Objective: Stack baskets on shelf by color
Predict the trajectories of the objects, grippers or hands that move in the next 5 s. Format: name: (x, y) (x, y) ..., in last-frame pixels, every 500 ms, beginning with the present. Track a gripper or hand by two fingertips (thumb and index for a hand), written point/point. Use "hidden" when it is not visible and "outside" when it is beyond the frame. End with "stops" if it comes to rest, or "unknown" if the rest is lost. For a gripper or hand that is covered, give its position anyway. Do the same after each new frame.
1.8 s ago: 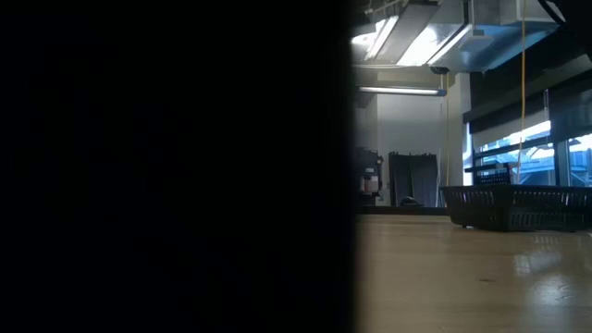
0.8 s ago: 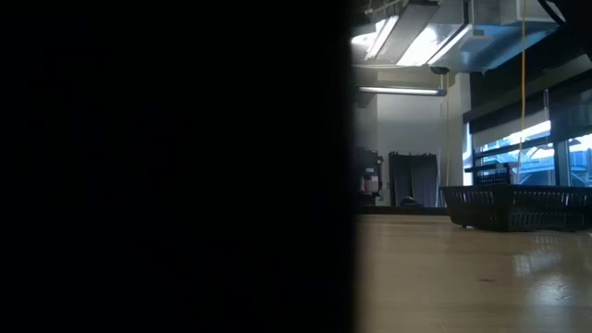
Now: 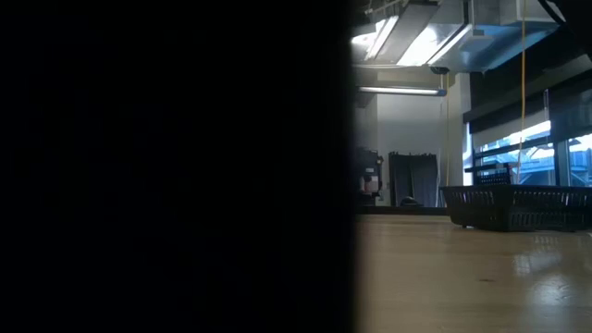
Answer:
black robot gripper: outside outside outside outside (301, 74)/(324, 83) (307, 104)/(328, 112) (318, 125)/(328, 129) (317, 113)/(326, 116) outside outside outside

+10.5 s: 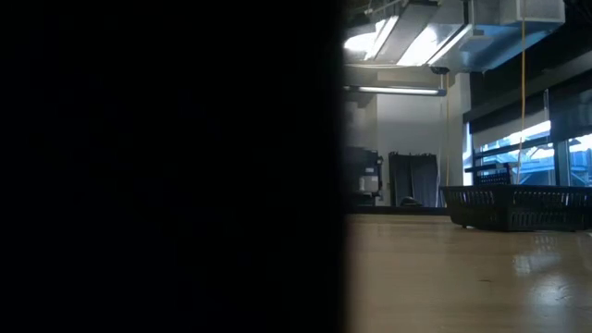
black robot gripper: outside outside outside outside outside outside outside outside outside (438, 93)/(447, 95) (446, 139)/(456, 141)

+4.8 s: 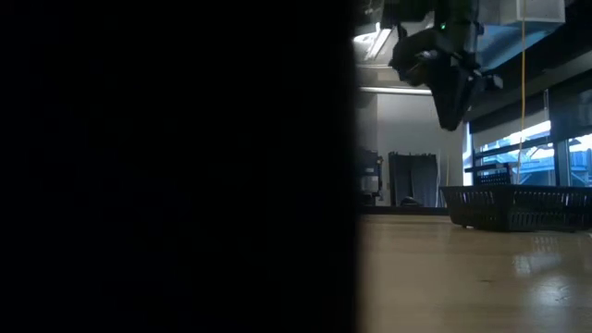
black plastic basket: (520, 207) (520, 207) (519, 207) (516, 207) (514, 207) (511, 203) (474, 183) (400, 54) (360, 54) hidden hidden
black robot gripper: (443, 128)/(453, 130) (450, 157)/(460, 159) (456, 185)/(466, 187) (443, 187)/(453, 190) (433, 180)/(445, 184) (439, 205)/(446, 207) (442, 161)/(449, 162) (384, 20)/(390, 21) (334, 19)/(340, 21) outside outside

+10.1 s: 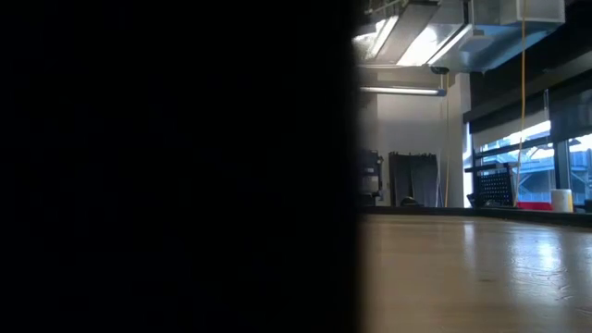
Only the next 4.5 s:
black robot gripper: outside outside outside outside outside outside outside outside (475, 48)/(481, 49) (507, 69)/(514, 70)
human hand: outside (350, 67)/(344, 56) (395, 79)/(386, 72) (465, 91)/(458, 84) outside outside outside outside outside outside

